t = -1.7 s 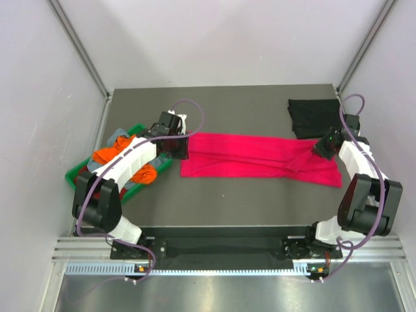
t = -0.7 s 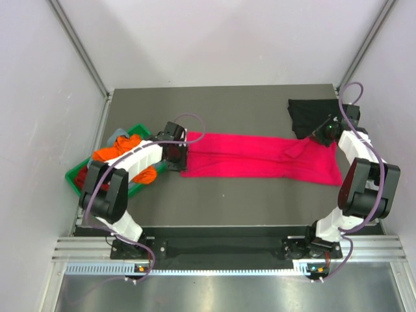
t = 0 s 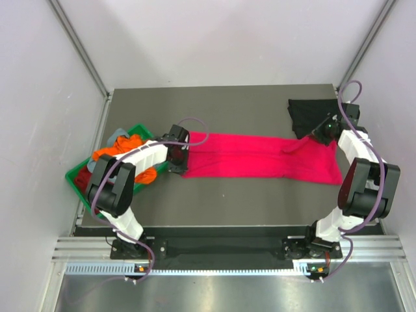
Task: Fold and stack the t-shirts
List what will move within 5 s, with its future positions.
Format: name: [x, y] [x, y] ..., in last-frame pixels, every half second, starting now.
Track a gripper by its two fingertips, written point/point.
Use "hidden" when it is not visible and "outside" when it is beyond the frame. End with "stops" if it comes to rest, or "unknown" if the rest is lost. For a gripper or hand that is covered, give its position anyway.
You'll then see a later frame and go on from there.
robot's left gripper: [184, 174]/[184, 174] [181, 177]/[181, 177] [178, 169]/[183, 169] [197, 153]/[202, 153] [202, 147]/[208, 146] [205, 148]/[210, 148] [201, 156]/[207, 156] [186, 163]/[192, 163] [187, 168]/[192, 168] stops
robot's right gripper: [309, 136]/[309, 136] [309, 136]/[309, 136] [308, 136]/[308, 136] [310, 145]/[310, 145] [311, 156]/[311, 157] [316, 152]/[323, 157] [323, 159]/[327, 162] [327, 151]/[333, 156] [324, 160]/[326, 162] stops

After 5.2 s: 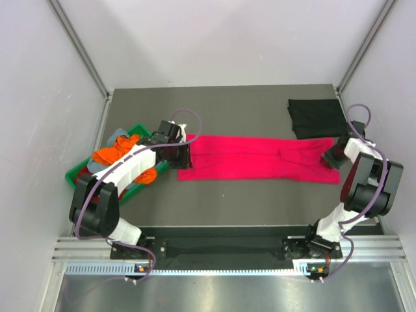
robot's left gripper: [188, 168]/[192, 168] [188, 168]/[192, 168] [188, 169]/[192, 168] [184, 171]/[190, 171] [180, 173]/[188, 171] [177, 175]/[184, 172] [177, 175]/[184, 172] [179, 175]/[179, 175] [176, 180]/[176, 180] [173, 188]/[177, 187] [187, 163]/[192, 162]
robot's right gripper: [323, 163]/[325, 166] [324, 163]/[324, 163] [328, 160]/[330, 161] [326, 159]/[329, 163] [329, 171]/[333, 176] [334, 175]/[339, 182] [335, 177]/[339, 184] [339, 182]/[339, 182] [341, 182]/[341, 182] [344, 180]/[348, 184] [313, 163]/[314, 163]

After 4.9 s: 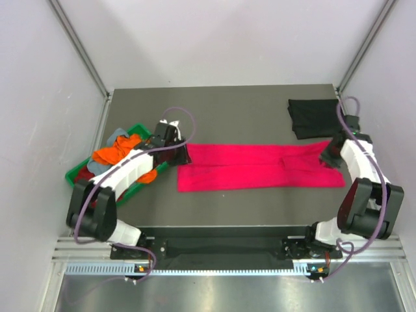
robot's left gripper: [186, 163]/[191, 162] [187, 166]/[191, 165] [181, 163]/[184, 162] [195, 170]/[198, 170] [188, 178]/[191, 178] [185, 178]/[189, 178] [199, 157]/[201, 157] [178, 168]/[183, 168] [180, 169]/[184, 169] [183, 169]/[183, 169] [178, 167]/[178, 167]
robot's right gripper: [322, 164]/[325, 166] [287, 184]/[287, 184] [290, 178]/[290, 178] [294, 181]/[294, 181] [299, 177]/[299, 177] [301, 182]/[302, 182] [322, 141]/[327, 143] [326, 147]/[334, 151] [320, 150]/[327, 155] [326, 156]/[334, 162] [327, 165]/[334, 172]

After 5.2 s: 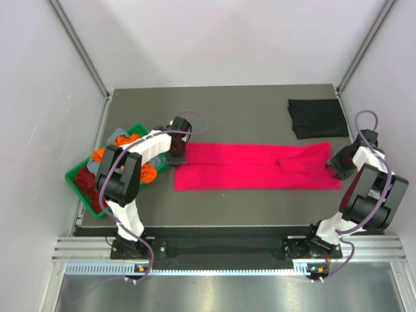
robot's left gripper: [178, 167]/[178, 167] [178, 167]/[178, 167] [177, 167]/[177, 167] [176, 167]/[176, 167] [175, 163]/[177, 164] [190, 173]/[192, 173] [191, 192]/[192, 192] [200, 176]/[201, 176] [182, 189]/[182, 189] [180, 196]/[180, 196] [192, 168]/[192, 168]
robot's right gripper: [327, 169]/[333, 176] [340, 175]/[346, 183] [338, 188]/[339, 188] [338, 187]/[340, 189] [338, 186]/[341, 190] [338, 186]/[341, 190] [342, 187]/[342, 187] [343, 175]/[350, 183] [337, 158]/[347, 169] [326, 153]/[336, 164] [306, 145]/[317, 154]

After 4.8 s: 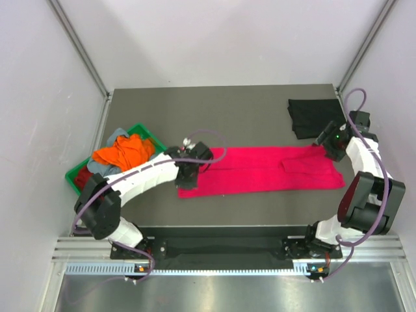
pink t-shirt: [257, 170] [257, 170] [257, 170] [257, 170] [257, 170] [257, 170] [257, 170] [257, 170] [257, 171] [255, 176] [254, 181]
robot's left gripper: [186, 189]/[186, 189] [189, 148]/[191, 148] [190, 156]/[191, 156] [187, 159]/[187, 159] [187, 148]/[187, 148] [189, 150]/[190, 150] [187, 149]/[188, 149] [186, 149]/[187, 149] [185, 150]/[187, 150] stops
robot's right gripper: [313, 146]/[325, 155] [281, 165]/[292, 174] [285, 155]/[295, 164] [265, 180]/[271, 187] [239, 187]/[245, 195] [216, 188]/[221, 197] [215, 190]/[218, 195] [216, 196]/[216, 196] [217, 196]/[217, 196] [218, 208]/[218, 208] [219, 209]/[222, 212]

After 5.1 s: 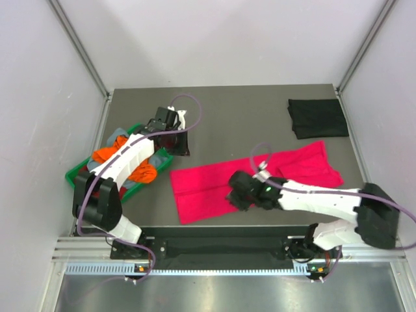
pink t-shirt: [254, 182] [254, 182] [254, 182] [254, 182] [254, 182] [252, 182] [249, 182] [243, 179] [232, 169] [221, 162] [219, 162]
robot's left gripper: [187, 155]/[189, 155] [186, 164]/[188, 164] [185, 168]/[186, 168] [184, 168]/[185, 168] [180, 173]/[183, 173] [178, 173]/[181, 173] [177, 170]/[180, 170] [176, 170]/[179, 171] [178, 164]/[181, 164] [181, 155]/[184, 156] [185, 157]/[187, 157]
robot's right gripper: [227, 196]/[230, 200] [302, 149]/[306, 155] [312, 144]/[316, 148] [311, 144]/[316, 148] [311, 144]/[316, 148] [311, 145]/[311, 145] [293, 141]/[293, 141] [266, 135]/[266, 135] [250, 114]/[250, 114] [236, 100]/[236, 100] [227, 91]/[233, 94]

